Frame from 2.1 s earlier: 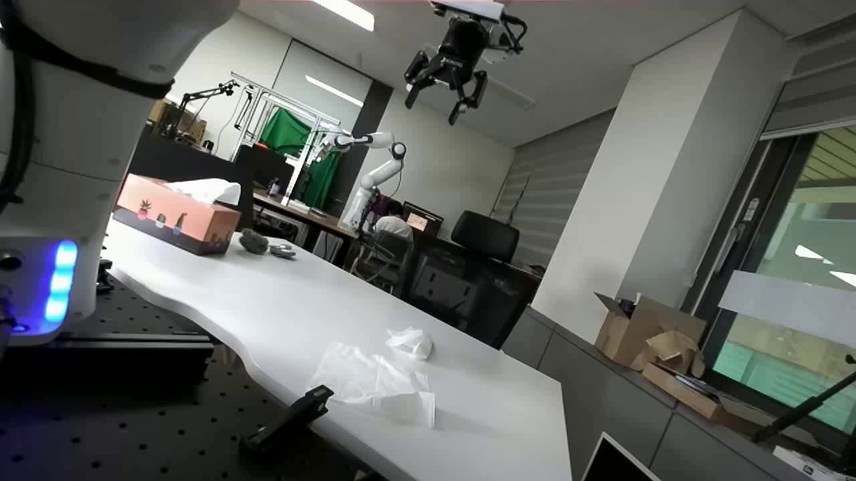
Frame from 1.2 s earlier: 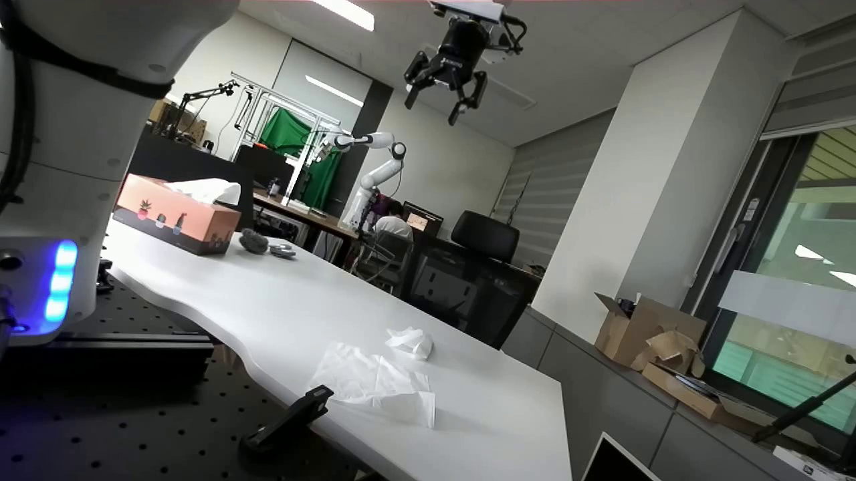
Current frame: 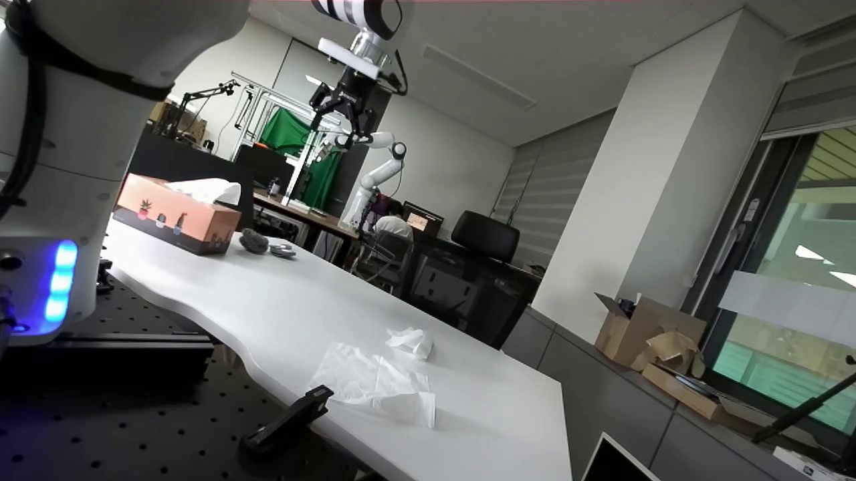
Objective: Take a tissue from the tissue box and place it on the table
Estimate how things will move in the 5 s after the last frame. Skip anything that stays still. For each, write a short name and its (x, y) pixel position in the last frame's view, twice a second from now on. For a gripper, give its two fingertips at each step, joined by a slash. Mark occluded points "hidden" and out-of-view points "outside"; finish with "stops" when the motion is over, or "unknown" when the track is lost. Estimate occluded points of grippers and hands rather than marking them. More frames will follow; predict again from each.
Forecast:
gripper: (347, 148)/(316, 131) (346, 149)/(315, 131) (346, 153)/(316, 136) (313, 187)/(286, 167) (287, 196)/(262, 175) (269, 189)/(249, 166) (266, 186)/(248, 163) (269, 194)/(251, 172) (257, 195)/(242, 176) (235, 201)/(221, 182) (216, 202)/(207, 191)

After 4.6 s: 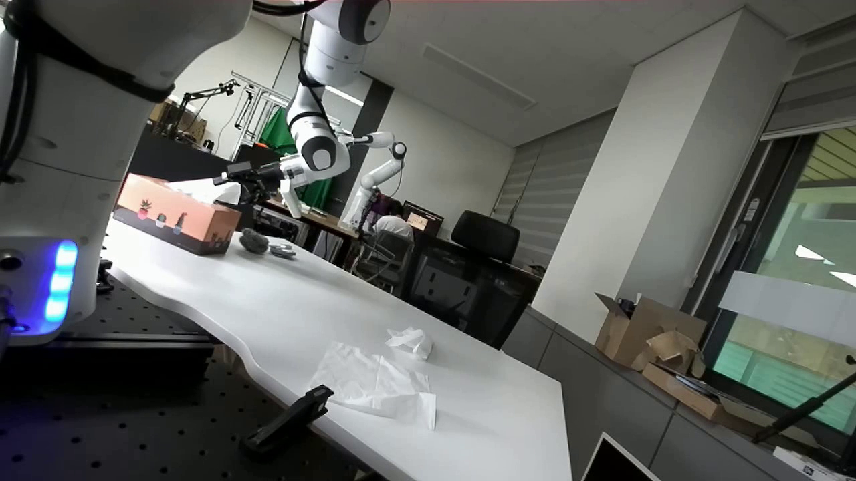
white tissue: (205, 192) (196, 192) (190, 191) (195, 190) (208, 186) (232, 182) (280, 182) (328, 183) (356, 186) (354, 194) (351, 201)
gripper: (230, 202)/(216, 185) (214, 201)/(207, 192) (210, 196)/(210, 196) (215, 196)/(215, 196) (237, 179)/(237, 178) (274, 169)/(274, 169) (325, 166)/(325, 165) (368, 149)/(368, 149) (380, 146)/(380, 146) stops

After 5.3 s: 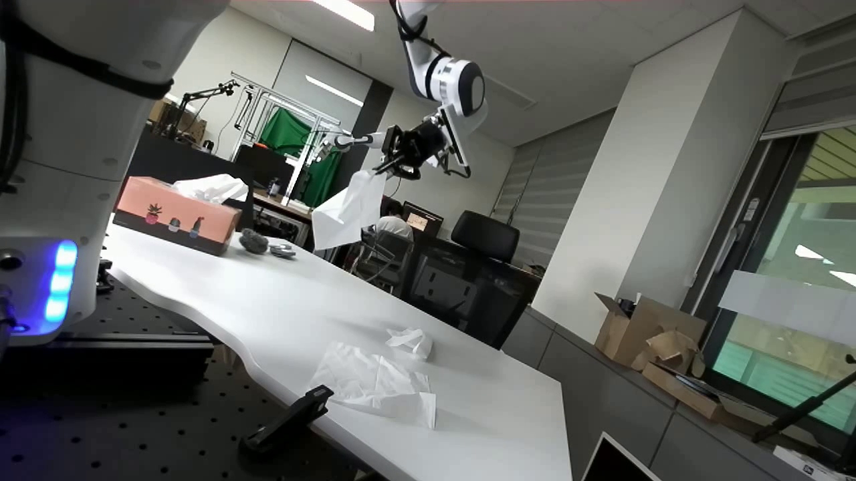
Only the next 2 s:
white tissue: (348, 211) (342, 256) (338, 311) (359, 327) (369, 337)
gripper: (376, 172)/(376, 172) (370, 226)/(370, 226) (367, 284)/(367, 284) (400, 312)/(389, 300) (431, 290)/(403, 272)

